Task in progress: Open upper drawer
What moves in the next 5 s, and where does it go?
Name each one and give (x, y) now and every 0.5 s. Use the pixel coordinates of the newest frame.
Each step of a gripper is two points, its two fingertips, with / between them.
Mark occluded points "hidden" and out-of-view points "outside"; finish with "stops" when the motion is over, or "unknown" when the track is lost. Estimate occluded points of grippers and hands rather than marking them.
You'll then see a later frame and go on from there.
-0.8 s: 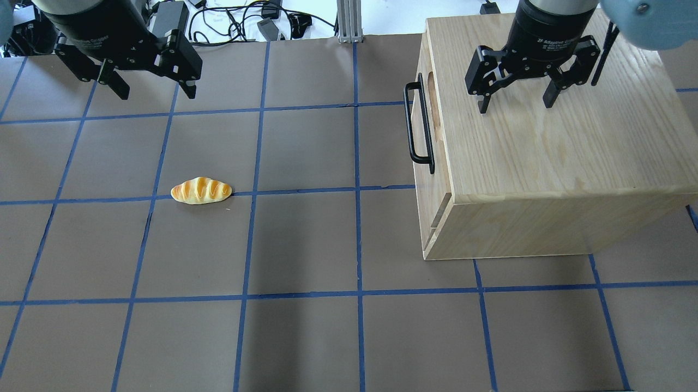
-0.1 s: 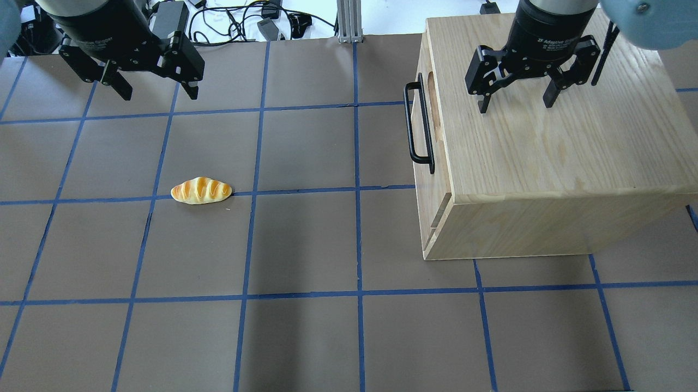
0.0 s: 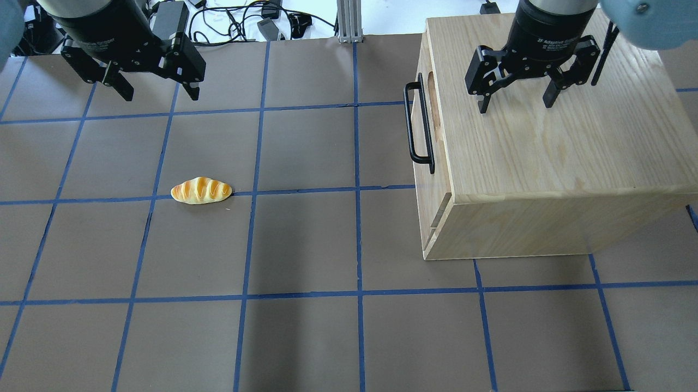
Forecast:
wooden upper drawer with black handle: (523, 123) (523, 123) (523, 123) (523, 123) (523, 123) (523, 123) (523, 123) (523, 123) (517, 123) (501, 124) (463, 125)
left gripper: (129, 99)/(195, 99) (142, 104)/(207, 104) (163, 109)/(225, 108) (233, 111)/(285, 100) (306, 121)/(355, 102) (363, 136)/(411, 114) (366, 141)/(414, 119) (370, 146)/(418, 125) (362, 141)/(409, 123) (349, 137)/(395, 119) (315, 133)/(360, 116)

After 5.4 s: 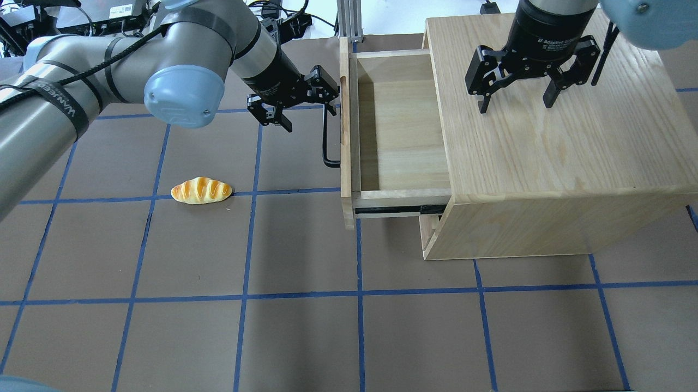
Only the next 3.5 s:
wooden upper drawer with black handle: (435, 126) (409, 128) (398, 128) stops
left gripper: (290, 131)/(334, 113) (264, 129)/(308, 112) (242, 125)/(289, 109) (181, 119)/(239, 109) (135, 114)/(202, 112) (126, 103)/(193, 103) stops

